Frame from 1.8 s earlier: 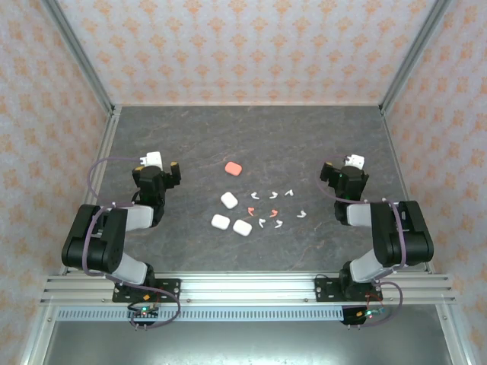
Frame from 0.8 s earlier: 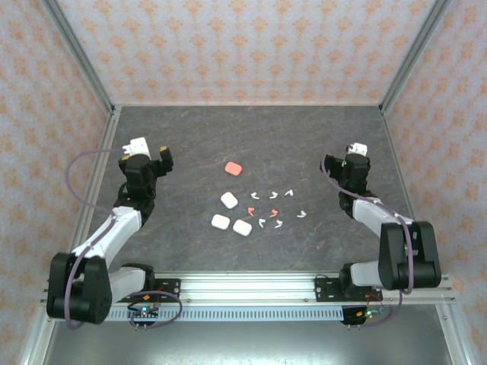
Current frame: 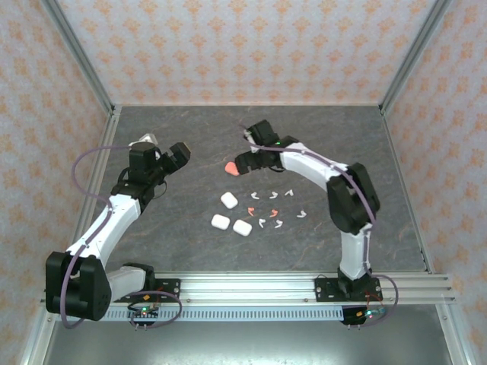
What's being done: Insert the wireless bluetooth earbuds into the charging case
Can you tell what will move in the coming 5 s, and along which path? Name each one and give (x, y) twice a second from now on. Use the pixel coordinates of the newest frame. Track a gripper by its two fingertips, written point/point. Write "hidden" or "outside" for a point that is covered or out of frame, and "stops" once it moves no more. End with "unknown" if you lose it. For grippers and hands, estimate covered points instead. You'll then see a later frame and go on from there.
pink charging case: (233, 169) (233, 169) hidden hidden (236, 158) (238, 156) (241, 154) stops
robot's left gripper: (163, 162)/(184, 149) (163, 164)/(183, 150) (161, 162)/(182, 148) (161, 162)/(182, 149) (164, 155)/(187, 144) (206, 141)/(222, 140) (227, 155)/(240, 154) (238, 157)/(243, 157) (238, 155)/(240, 156) (235, 158)/(238, 161) (240, 154)/(242, 157)
robot's right gripper: (242, 165)/(265, 157) (222, 174)/(241, 163) (225, 179)/(238, 169) (227, 178)/(236, 172) (237, 175)/(244, 168) (243, 162)/(250, 153) (243, 163)/(249, 153) (242, 164)/(248, 153) (241, 171)/(252, 152) (258, 159)/(275, 142) (250, 155)/(264, 140)

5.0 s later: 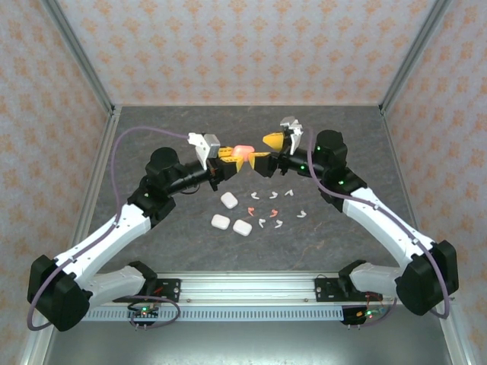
pink charging case: (243, 153) (243, 153) (242, 153) (236, 158) (231, 159) (231, 159) (231, 160) (231, 161) (234, 160) (237, 159) (240, 157)
pink earbud: (250, 211) (250, 211) (250, 211) (250, 211) (250, 211) (250, 211) (250, 211) (250, 212) (252, 189) (254, 163) (254, 144)
robot's left gripper: (240, 154)/(243, 157) (238, 151)/(241, 154) (240, 157)/(243, 160) (232, 163)/(235, 167) (228, 163)/(231, 167) (228, 163)/(230, 167) (228, 164)/(230, 168) (227, 165)/(230, 169) (227, 164)/(230, 168) (233, 161)/(236, 165) (238, 160)/(240, 164)
robot's right gripper: (250, 155)/(264, 140) (249, 147)/(263, 133) (253, 143)/(268, 130) (267, 163)/(281, 161) (248, 204)/(258, 202) (241, 208)/(250, 205) (244, 210)/(252, 207) (247, 210)/(253, 208) (252, 200)/(255, 198) (268, 155)/(272, 153) (253, 142)/(257, 139)

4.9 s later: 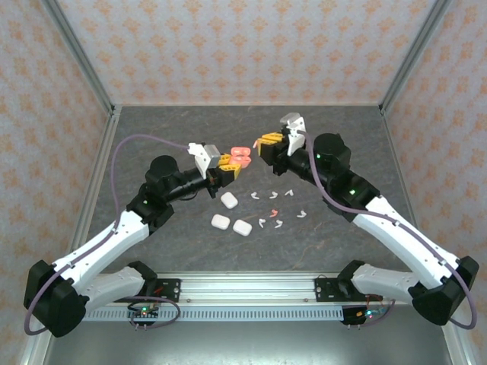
pink earbud: (256, 143) (246, 148) (239, 153) (235, 156) (235, 157) (235, 156) (230, 156) stops
robot's right gripper: (259, 141)/(263, 138) (243, 148)/(247, 145) (241, 152)/(244, 149) (237, 157)/(240, 154) (237, 152)/(246, 142) (265, 146)/(278, 140) (274, 185)/(286, 184) (275, 208)/(286, 209) (273, 211)/(283, 211) (271, 210)/(279, 211) (274, 211)/(278, 211)

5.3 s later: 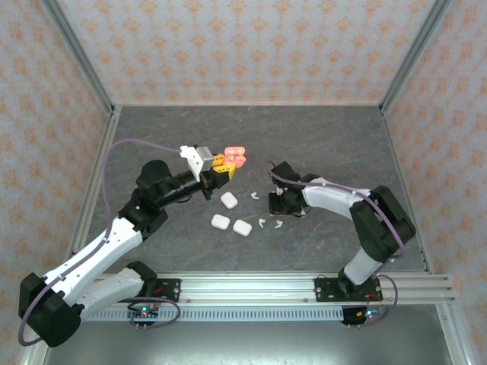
pink charging case: (234, 157) (242, 162) (246, 164) (249, 165) (251, 166) (251, 166) (250, 166) (249, 164) stops
pink earbud: (231, 158) (238, 162) (243, 165) stops
pink earbud: (274, 213) hidden hidden hidden (257, 162) (255, 164) stops
robot's left gripper: (231, 161)/(234, 164) (236, 162)/(238, 165) (245, 169)/(247, 173) stops
robot's right gripper: (274, 209)/(278, 209) (279, 177)/(282, 175) (278, 154)/(281, 151) (266, 156)/(269, 151) (261, 158)/(264, 154) (260, 160)/(263, 156) (257, 164)/(260, 160) (254, 167)/(258, 160) (258, 161)/(267, 147) (250, 170)/(262, 149) (244, 173)/(252, 156)

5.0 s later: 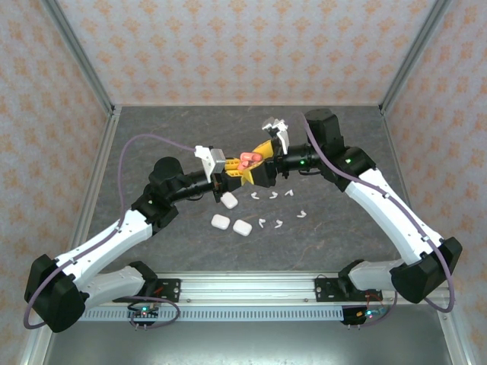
pink charging case: (249, 162) (248, 162) (248, 166) (242, 162) (232, 148) (221, 135) (228, 151) (231, 158) stops
robot's left gripper: (247, 166)/(249, 170) (245, 165)/(247, 170) (245, 165)/(247, 170) (239, 162)/(242, 166) (214, 146)/(218, 147) (220, 137)/(223, 136) (229, 158)/(232, 157) (227, 159)/(235, 155) (208, 151)/(222, 148) (175, 144)/(199, 141) (161, 146)/(186, 142)
robot's right gripper: (244, 173)/(252, 156) (247, 176)/(253, 158) (250, 176)/(256, 157) (256, 171)/(274, 155) (263, 169)/(285, 167) (266, 172)/(288, 173) (268, 174)/(290, 176) (268, 175)/(291, 177) (274, 174)/(298, 175) (273, 177)/(297, 176) (234, 200)/(255, 190)

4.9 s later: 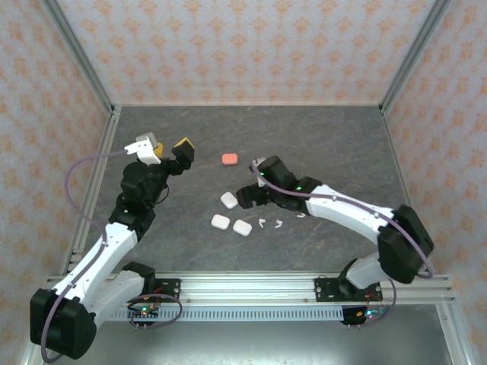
white charging case: (229, 200) (229, 200) (229, 200) (230, 200) (231, 198) (239, 166) (235, 162) (236, 162) (236, 162) (235, 160) (230, 154)
robot's left gripper: (162, 144)/(186, 139) (158, 151)/(184, 147) (155, 152)/(182, 148) (155, 153)/(182, 149) (160, 150)/(186, 148) (189, 150)/(207, 153) (209, 153)/(222, 158) (227, 159)/(238, 163) (232, 163)/(238, 165) (236, 166)/(238, 167) (225, 153)/(228, 155)
robot's right gripper: (242, 195)/(264, 186) (225, 207)/(243, 197) (224, 206)/(238, 198) (229, 206)/(238, 200) (234, 203)/(242, 197) (242, 173)/(249, 165) (237, 169)/(244, 160) (237, 170)/(243, 160) (238, 171)/(244, 161) (236, 175)/(247, 160) (252, 167)/(274, 147)

